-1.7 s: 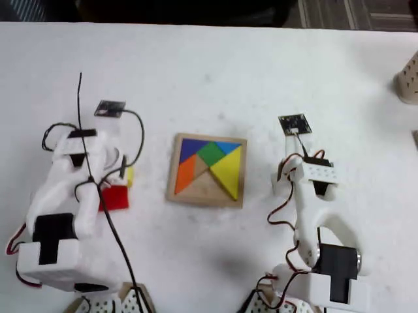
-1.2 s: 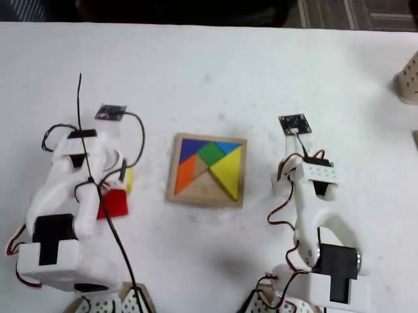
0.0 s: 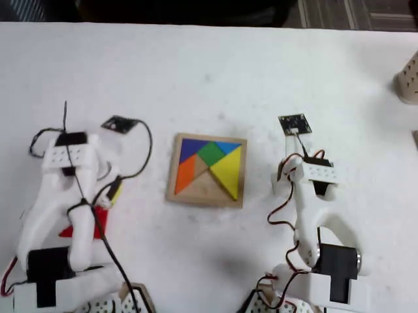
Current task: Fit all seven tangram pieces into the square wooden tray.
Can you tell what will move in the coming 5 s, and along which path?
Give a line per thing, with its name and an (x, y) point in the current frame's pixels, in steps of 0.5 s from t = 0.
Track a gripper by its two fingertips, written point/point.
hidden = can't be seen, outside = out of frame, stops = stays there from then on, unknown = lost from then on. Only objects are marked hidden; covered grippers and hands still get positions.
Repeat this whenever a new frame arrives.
red triangle tangram piece: (89, 224) (89, 224) (89, 224) (89, 224) (89, 224) (85, 226) (69, 234) (54, 241) (47, 241) (41, 242) (37, 238)
left gripper: (99, 209)/(91, 205) (97, 214)/(89, 210) (95, 220)/(87, 215) (93, 223)/(85, 218) (93, 223)/(85, 218) (88, 225)/(79, 221) (71, 232)/(63, 230) (56, 239)/(47, 239) (50, 243)/(41, 243) (44, 248)/(35, 248) (39, 244)/(30, 244)

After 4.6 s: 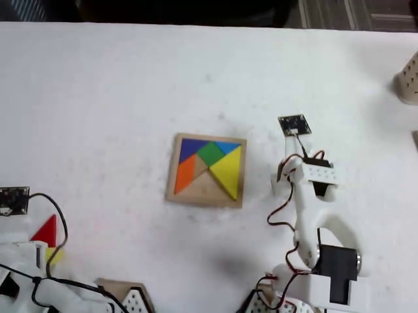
red triangle tangram piece: (40, 242) (36, 237) (32, 232) (27, 228) hidden hidden hidden hidden hidden (2, 249) (2, 249)
left gripper: (43, 248)/(33, 249) (38, 243)/(29, 242) (34, 237)/(24, 235) (29, 231)/(20, 228) outside outside outside outside outside outside outside

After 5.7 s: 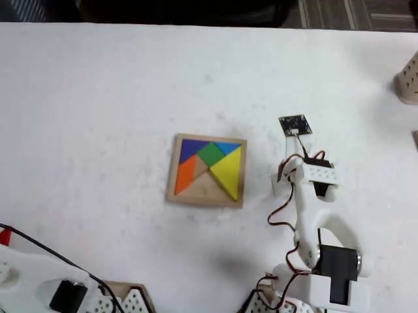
red triangle tangram piece: (2, 249) (1, 248) (7, 261) (10, 265) (11, 267) (9, 267) (5, 266) (4, 266) (3, 266) (3, 266) hidden
left gripper: outside outside (7, 258)/(0, 258) (11, 261)/(2, 262) (13, 261)/(4, 261) (11, 260)/(3, 259) (8, 260)/(1, 260) (7, 260)/(0, 260) (7, 261)/(0, 262) (9, 262)/(0, 263) (20, 246)/(10, 247)

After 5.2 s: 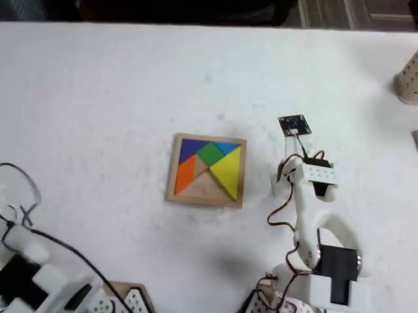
left gripper: (26, 235)/(16, 236) (20, 230)/(10, 231) (14, 245)/(5, 246) (8, 260)/(0, 260) (11, 254)/(3, 255) (14, 249)/(5, 251) (18, 244)/(8, 246) (13, 236)/(3, 236) (8, 247)/(1, 247) (8, 257)/(1, 257) (11, 260)/(2, 259)

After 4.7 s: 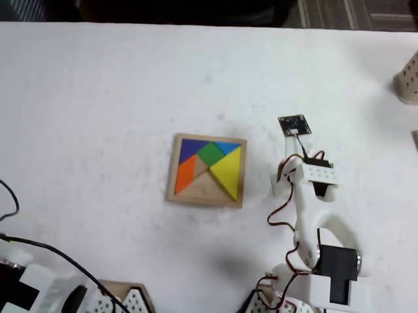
left gripper: (10, 258)/(1, 256) (11, 261)/(2, 260) (13, 264)/(4, 266) (16, 268)/(7, 269) (15, 269)/(8, 265) (13, 271)/(8, 263) (16, 269)/(8, 264) (16, 269)/(8, 265) (14, 265)/(5, 264) (8, 258)/(0, 256) (8, 252)/(1, 249)

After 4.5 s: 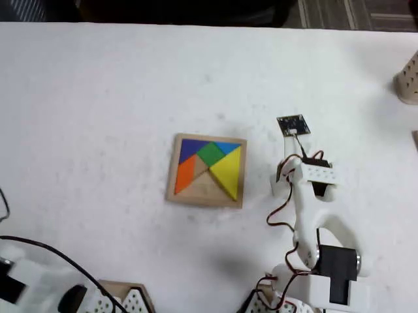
left gripper: (8, 258)/(0, 256) (8, 252)/(1, 249) (9, 246)/(1, 242) (9, 241)/(2, 235) (9, 226)/(1, 222) (8, 211)/(1, 209) (11, 197)/(3, 197) (27, 190)/(18, 190) (50, 203)/(41, 205) (71, 224)/(61, 226) (79, 233)/(69, 235)

